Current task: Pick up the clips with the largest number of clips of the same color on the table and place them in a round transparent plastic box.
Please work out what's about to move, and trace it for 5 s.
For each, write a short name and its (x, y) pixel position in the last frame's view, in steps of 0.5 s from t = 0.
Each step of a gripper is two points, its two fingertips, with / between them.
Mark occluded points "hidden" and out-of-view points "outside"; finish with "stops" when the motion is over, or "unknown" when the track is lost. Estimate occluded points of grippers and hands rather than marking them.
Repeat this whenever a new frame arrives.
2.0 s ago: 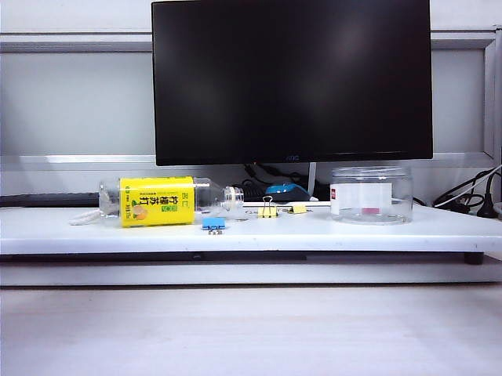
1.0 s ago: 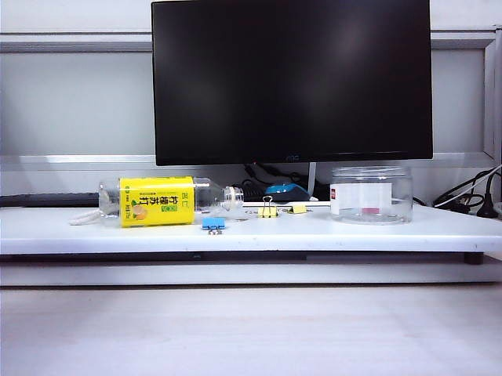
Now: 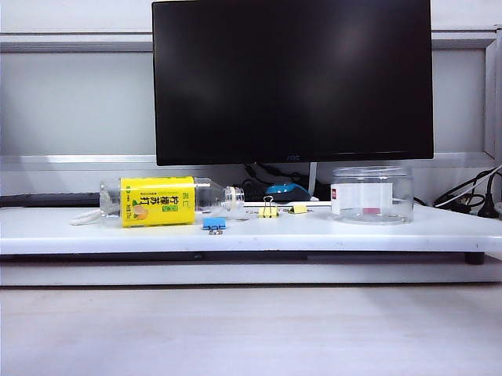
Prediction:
clear plastic bottle with yellow label: (168, 201) (168, 201) (168, 201) (168, 201) (166, 201) (150, 202) stops
yellow binder clip: (267, 211) (267, 211) (267, 211) (267, 211) (267, 211) (267, 211) (276, 210) stops
robot's left gripper: outside (212, 87)/(240, 75) (266, 157)/(299, 147) (273, 182)/(307, 177) (266, 188)/(302, 183) (278, 201)/(314, 195) (285, 204)/(307, 202) (293, 198)/(304, 197) (292, 200)/(304, 199) stops
robot's right gripper: outside outside outside outside outside outside outside outside outside outside (438, 66)/(440, 67)

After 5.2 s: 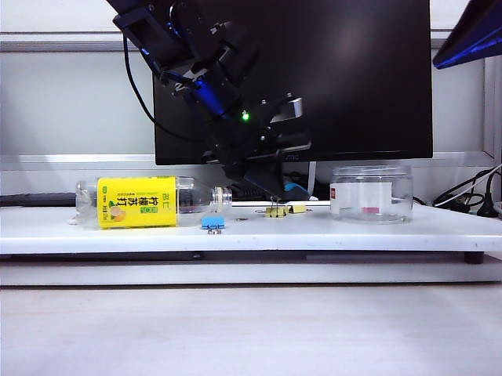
robot's left gripper: (297, 202)/(300, 201) (299, 198)/(299, 198) (278, 204)/(292, 203) (288, 199)/(301, 197) (290, 209)/(303, 208) (295, 207)/(296, 207) (286, 175)/(288, 175) (276, 166)/(277, 165) (285, 194)/(292, 192) (288, 199)/(295, 197) (288, 206)/(295, 205)

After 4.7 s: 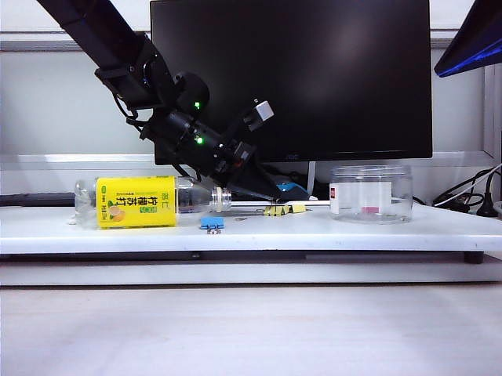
yellow binder clip: (274, 209) (274, 209) (273, 205) (278, 166) (337, 137) (356, 155) (357, 191) (358, 208) stops
robot's left gripper: (288, 200)/(295, 199) (289, 207)/(295, 206) (294, 201)/(294, 201) (297, 161)/(298, 161) (370, 127)/(370, 127) (382, 145)/(382, 145) (373, 149)/(384, 148) (273, 150)/(279, 146) (282, 187)/(288, 189) (295, 197)/(302, 201) (297, 210)/(305, 215)
robot's right gripper: (436, 73)/(437, 74) (436, 73)/(437, 74) (436, 73)/(437, 74) (440, 76)/(441, 77) (446, 70)/(447, 70) (448, 65)/(449, 66) (448, 65)/(449, 66) (447, 64)/(448, 65) (435, 55)/(436, 57) (431, 54)/(432, 55) (430, 53)/(431, 54)

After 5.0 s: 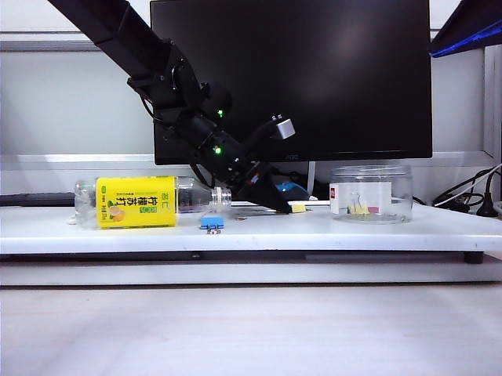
yellow binder clip: (278, 210) (278, 210) (274, 158) (349, 134) (375, 186) (377, 208) stops
robot's left gripper: (298, 210)/(305, 215) (298, 214)/(303, 217) (296, 167)/(298, 168) (370, 120)/(372, 119) (382, 153)/(397, 153) (334, 132)/(348, 132) (277, 151)/(281, 151) (309, 183)/(316, 186) (298, 198)/(315, 203) (311, 209)/(331, 217) (309, 213)/(325, 219)
robot's right gripper: (430, 53)/(431, 54) (429, 53)/(430, 54) (426, 45)/(427, 46) (446, 26)/(447, 27) (445, 22)/(446, 23) (449, 12)/(450, 13) (455, 17)/(456, 17) (445, 9)/(446, 10) stops

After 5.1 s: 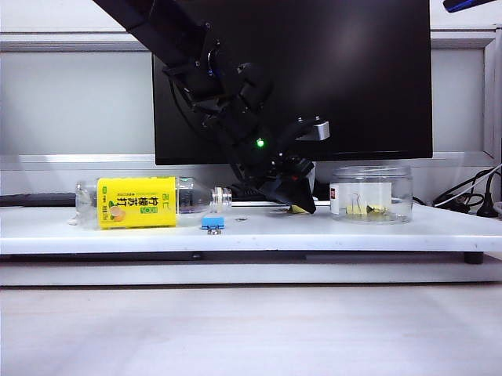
yellow binder clip: (296, 209) (284, 207) (277, 210) stops
robot's left gripper: (309, 214)/(325, 219) (312, 215)/(315, 216) (301, 166)/(309, 166) (272, 197)/(297, 194) (264, 206)/(297, 201) (265, 209)/(297, 200) (277, 211)/(310, 204) (275, 219)/(307, 212) (278, 220)/(309, 212) (283, 221)/(304, 217) (280, 224)/(302, 221)
robot's right gripper: (445, 9)/(446, 10) (445, 9)/(446, 10) (448, 11)/(449, 12) (448, 10)/(448, 11) outside outside outside outside outside outside outside

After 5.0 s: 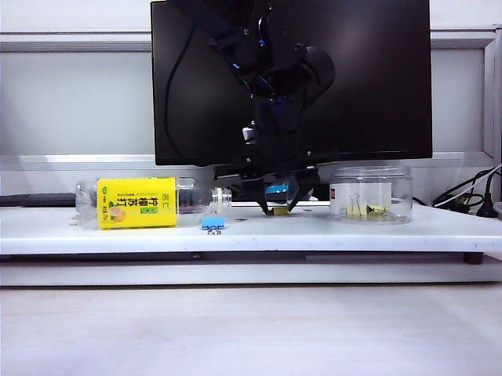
yellow binder clip: (279, 211) (276, 211) (276, 206) (284, 170) (314, 137) (361, 146) (366, 163) (364, 215) stops
robot's left gripper: (280, 224)/(302, 221) (281, 224)/(297, 223) (282, 218)/(297, 217) (287, 178)/(302, 178) (321, 131)/(336, 128) (371, 140)/(385, 132) (375, 165)/(390, 158) (368, 157)/(393, 145) outside outside outside
robot's right gripper: outside outside outside outside outside (488, 5)/(489, 6) (490, 10)/(491, 11) (488, 10)/(489, 11) outside outside outside

